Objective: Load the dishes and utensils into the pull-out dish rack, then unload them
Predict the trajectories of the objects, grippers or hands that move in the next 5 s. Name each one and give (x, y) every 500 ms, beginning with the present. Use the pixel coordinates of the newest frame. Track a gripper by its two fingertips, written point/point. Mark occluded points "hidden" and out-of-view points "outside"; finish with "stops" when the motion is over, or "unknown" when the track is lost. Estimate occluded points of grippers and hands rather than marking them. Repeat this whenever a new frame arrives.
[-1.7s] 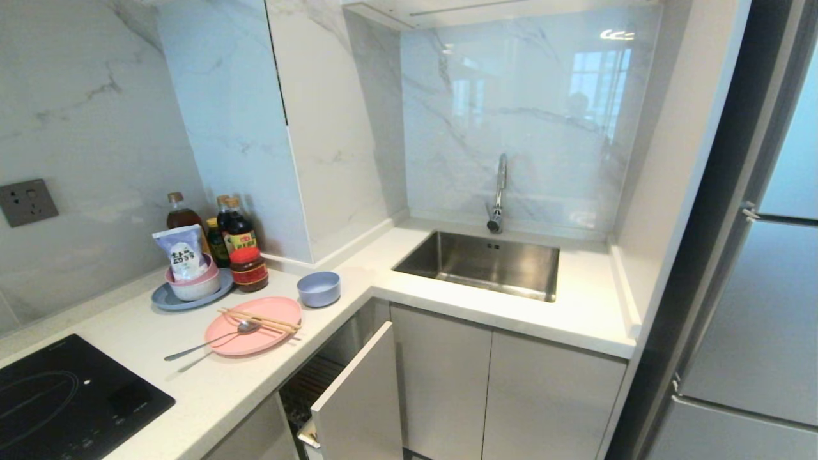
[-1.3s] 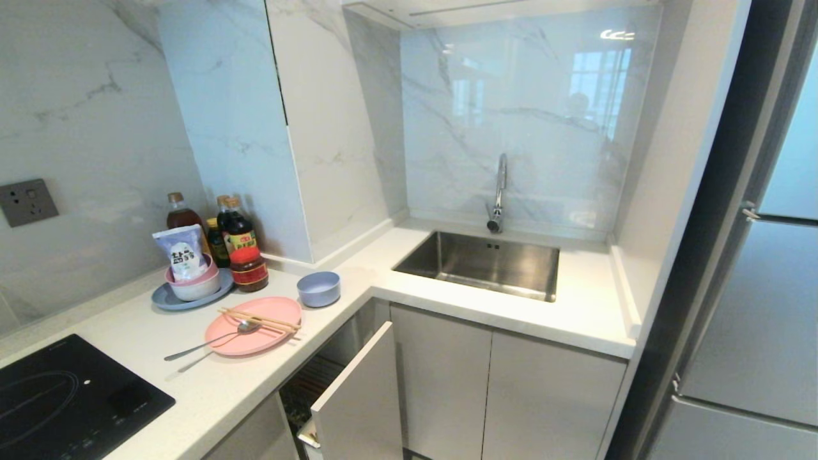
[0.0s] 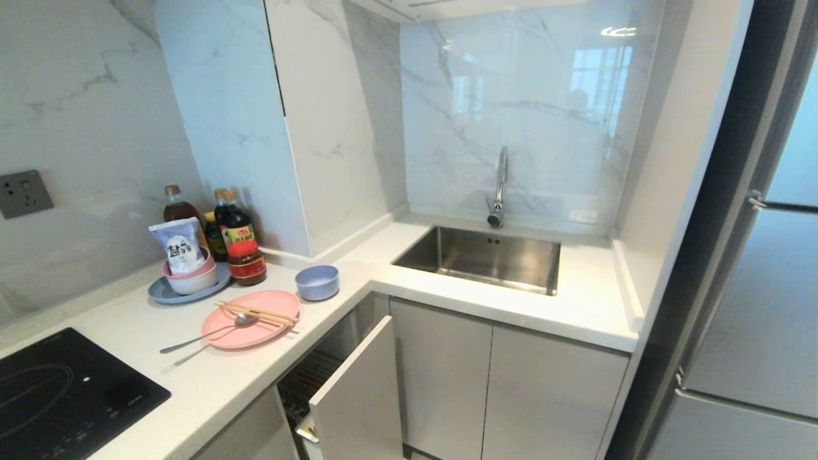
pull-out dish rack: (340, 399) (338, 389) (335, 377) (333, 367) stops
blue bowl: (317, 282) (313, 264) (309, 238) (305, 220) (304, 213) stops
pink plate: (251, 318) (245, 298) (235, 269) (229, 249) (226, 240) stops
robot's left gripper: outside outside outside outside outside outside outside outside outside (194, 188)/(194, 188) (287, 235)/(288, 235)

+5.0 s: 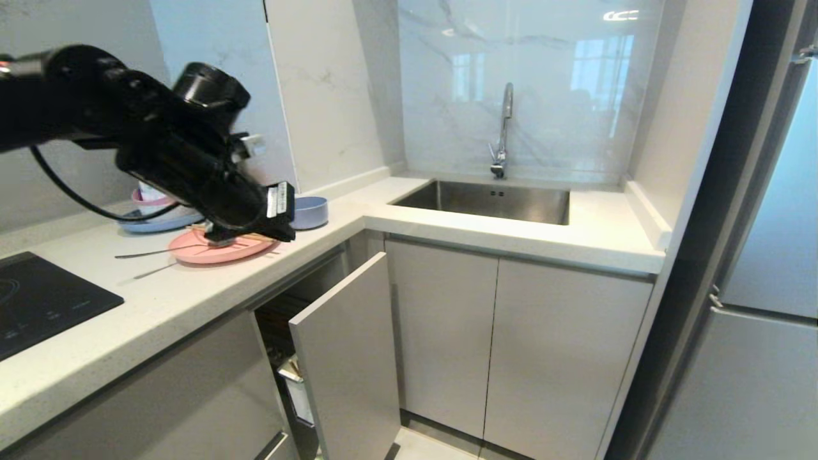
pull-out dish rack: (332, 363) (332, 363) (332, 363) (332, 363) (336, 364) (349, 369) (361, 374) (370, 378) (378, 379) (382, 381) (386, 381)
robot's left gripper: (287, 235)/(288, 235) (310, 262)/(311, 262) (312, 272)/(313, 272) (320, 283)/(321, 283) (327, 294)/(328, 294) (348, 308)/(348, 308) (374, 316)/(375, 316) (399, 332)/(400, 331) (413, 343)/(414, 343) (418, 348)/(419, 348) (429, 358)/(430, 358)

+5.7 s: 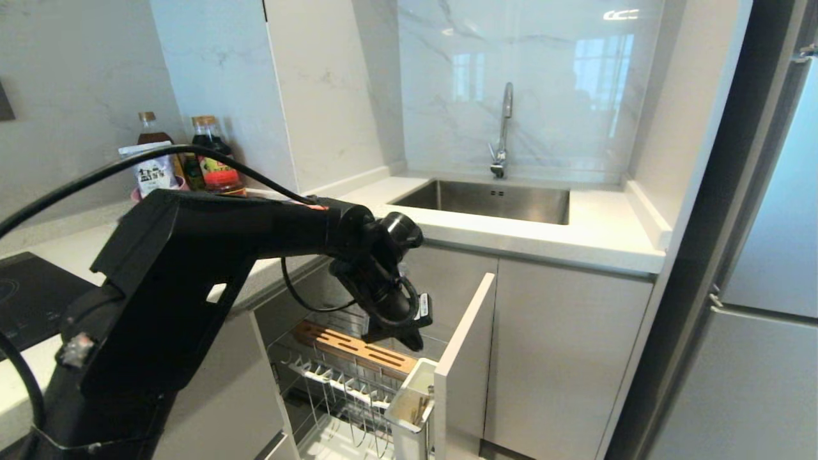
pull-out dish rack: (391, 382) (391, 382) (391, 382) (391, 382) (391, 382) (391, 382) (391, 382) (391, 382) (391, 381) (388, 376) (384, 366)
blue bowl: hidden hidden (304, 213) (304, 213) (304, 213) (304, 213) (304, 213) (304, 213) (303, 211) (292, 195) (276, 172)
pink plate: hidden (226, 240) (226, 240) (226, 240) (226, 240) (226, 240) (226, 240) (226, 240) (224, 239) (207, 226) (181, 211)
robot's left gripper: (420, 350)/(421, 349) (363, 265)/(364, 265) (179, 128)/(180, 127) outside outside outside outside stops

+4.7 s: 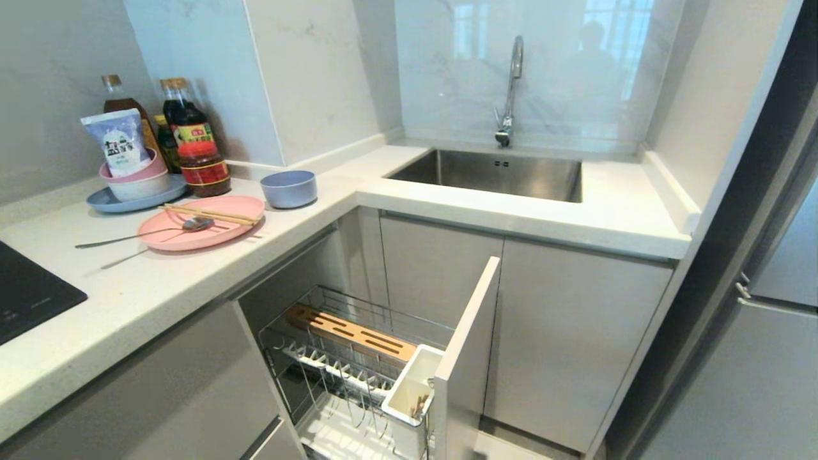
pull-out dish rack: (387, 374) (382, 361) (377, 348) (371, 336) (366, 327) (363, 321) stops
blue bowl: (289, 189) (270, 164) (243, 136) (209, 105) (174, 77) (147, 56) stops
pink plate: (202, 222) (171, 206) (129, 188) (81, 171) (43, 155) (15, 143) stops
robot's left gripper: outside outside outside outside outside outside outside outside outside outside (105, 16)/(110, 15)

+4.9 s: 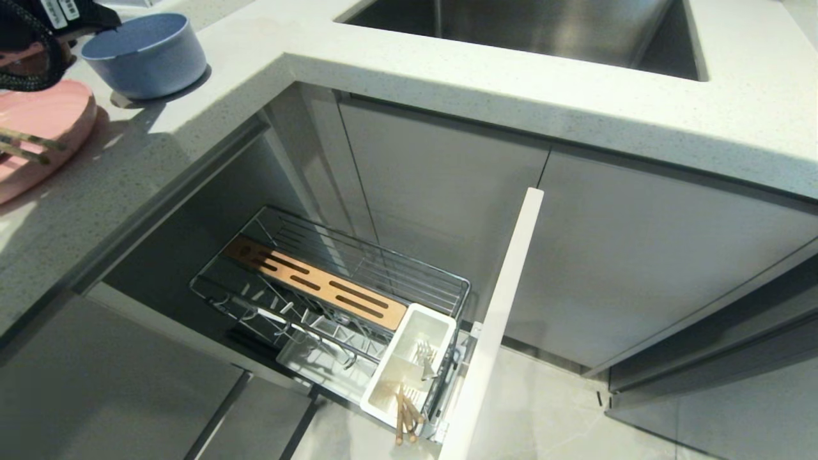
blue bowl: (147, 56) (147, 56) (145, 57) (140, 58) (135, 59) (132, 62) (118, 68) (79, 54) (44, 60) (117, 99) (252, 146)
robot's left gripper: (110, 16)/(112, 16) (72, 12)/(134, 1) (96, 32)/(180, 19) (128, 50)/(214, 37) (141, 57)/(227, 45) (174, 53)/(196, 50) (178, 48)/(181, 48) outside outside (112, 30)/(112, 27) (286, 84)/(287, 82)

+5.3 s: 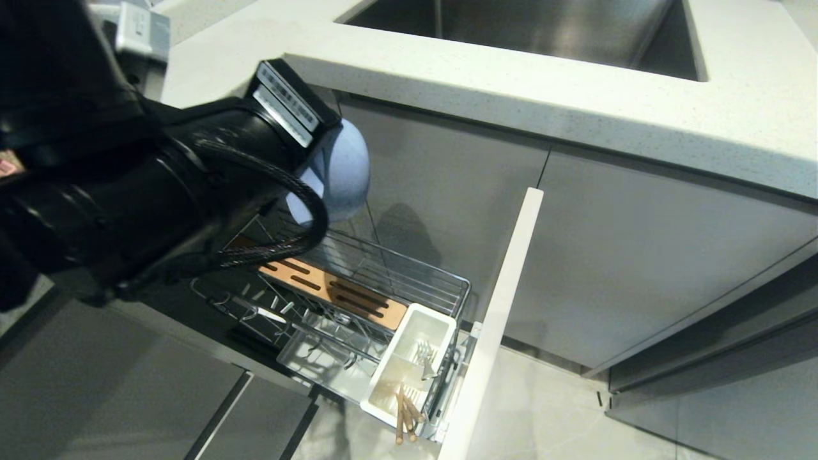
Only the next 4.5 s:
blue bowl: (323, 171) (356, 214) (375, 239) (377, 240) (384, 242) (387, 250) (390, 255) (391, 257) (389, 262) (387, 267)
robot's left gripper: (333, 115)/(334, 113) (374, 197)/(376, 196) (385, 204)/(386, 203) (381, 211)/(382, 210) (386, 215)/(387, 214) (389, 224)/(390, 223) (389, 228)/(389, 227) (391, 232)/(391, 231) (393, 236)/(393, 236) (390, 246)/(398, 230)

